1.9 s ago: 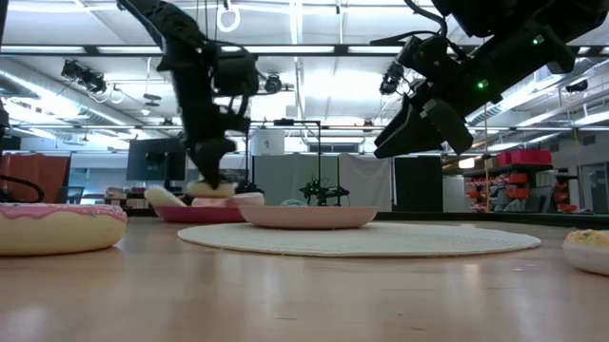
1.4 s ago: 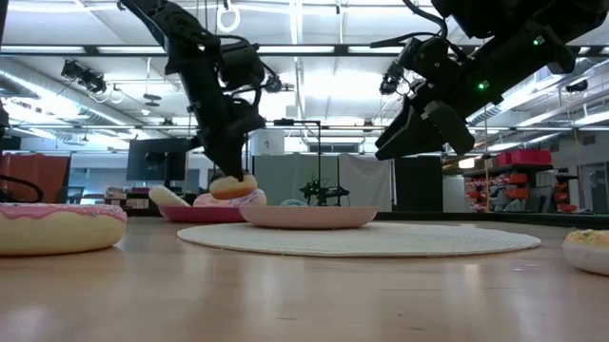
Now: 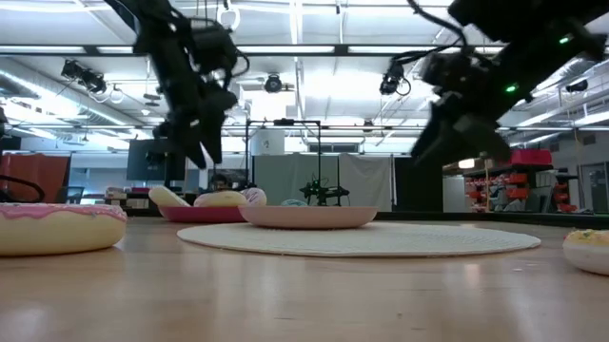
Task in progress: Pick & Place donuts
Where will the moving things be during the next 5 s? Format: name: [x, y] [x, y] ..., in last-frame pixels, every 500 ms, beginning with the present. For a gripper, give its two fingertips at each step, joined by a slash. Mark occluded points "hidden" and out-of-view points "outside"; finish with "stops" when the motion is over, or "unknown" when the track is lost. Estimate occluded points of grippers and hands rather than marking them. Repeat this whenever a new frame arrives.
yellow iced donut: [603, 252] [603, 252] [603, 252] [606, 251] [569, 240] [475, 217] [380, 194] [324, 184] [326, 197] [330, 203] [333, 205]
robot's left gripper: [205, 169]/[219, 164] [225, 103]/[234, 98] [282, 117]/[296, 114] [292, 143]/[309, 142] [285, 117]/[301, 111] [245, 59]/[259, 43] [247, 62]/[261, 48] stops
robot's right gripper: [412, 170]/[408, 156] [502, 161]/[485, 156] outside/[551, 148] outside/[574, 244] outside [501, 105]/[493, 107] [347, 124]/[346, 125] [324, 193]/[325, 193] [327, 197]/[327, 197] [331, 202]/[332, 201] [327, 186]/[330, 183]

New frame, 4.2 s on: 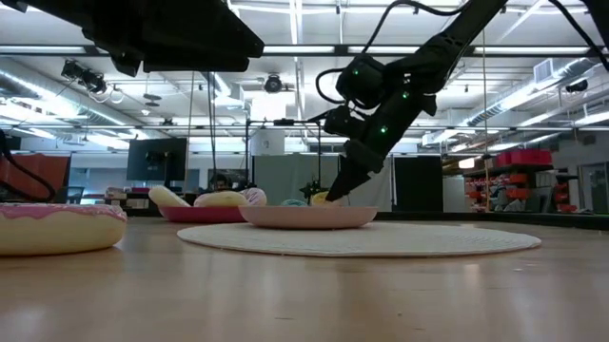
pink sprinkled donut: [48, 229] [48, 229] [48, 229] [48, 229] [48, 229] [48, 229] [48, 229] [60, 224] [124, 201] [188, 179] [215, 175]
robot's left gripper: [246, 62]/[260, 48] [245, 63]/[260, 49] [245, 64]/[259, 49] [223, 42]/[235, 24] [242, 47]/[251, 30] [55, 173]/[69, 162] [36, 211]/[62, 204] [47, 231]/[57, 231] [146, 156]/[146, 156] [183, 160]/[184, 161] [203, 173]/[205, 173]
robot's right gripper: [328, 200]/[328, 200] [333, 204]/[334, 202] [333, 151]/[336, 149] [415, 134]/[398, 140] [476, 144]/[449, 147] [475, 146]/[448, 149] [477, 150]/[450, 152] [477, 149]/[450, 151] [477, 149]/[450, 151] [479, 154]/[452, 155] [482, 160]/[455, 161]

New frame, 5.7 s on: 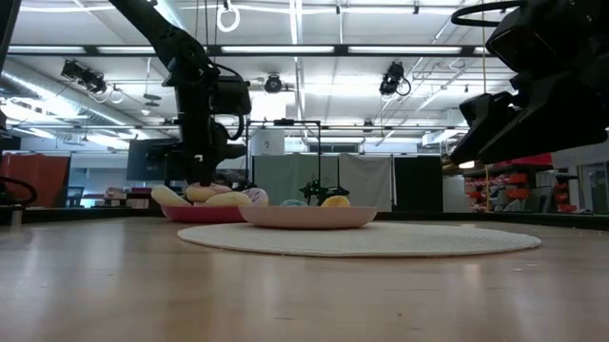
robot's left gripper: [198, 193]/[205, 194] [189, 191]/[207, 193] [181, 193]/[197, 196] [179, 175]/[204, 178] [216, 153]/[235, 157] [258, 121]/[261, 119] [209, 93]/[209, 92] [176, 86]/[176, 86] [163, 89]/[163, 89] [165, 93]/[165, 93] [165, 95]/[165, 95]
robot's right gripper: [482, 159]/[454, 160] [482, 160]/[455, 161] [482, 160]/[454, 161] [483, 162]/[455, 163] [486, 180]/[462, 179] [471, 123]/[453, 129] [501, 33]/[500, 34] [498, 44]/[497, 44] [497, 52]/[497, 53] [459, 89]/[459, 89] [467, 93]/[467, 94]

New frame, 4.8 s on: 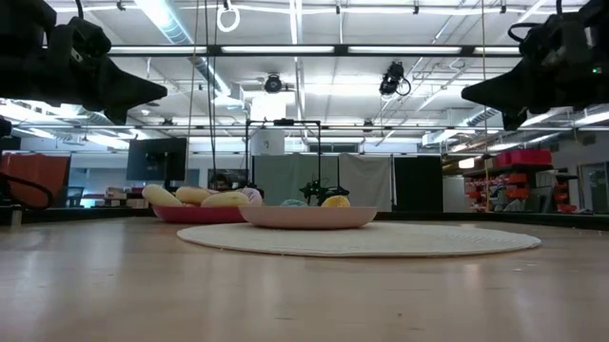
robot's left gripper: [165, 94]/[165, 94] [165, 97]/[164, 97] [168, 121]/[168, 120] [167, 120]/[167, 119] [151, 84]/[151, 84] [133, 69]/[133, 69] [142, 72]/[141, 71] [154, 84]/[153, 83] [154, 77]/[153, 75] stops
robot's right gripper: [463, 93]/[463, 93] [475, 96]/[475, 96] [476, 101]/[476, 101] [478, 107]/[476, 109] [484, 107]/[483, 107] [484, 107]/[483, 107] [484, 107]/[483, 107] [484, 107]/[483, 108] [484, 104]/[483, 105] [490, 75]/[489, 76] [490, 75]/[489, 76]

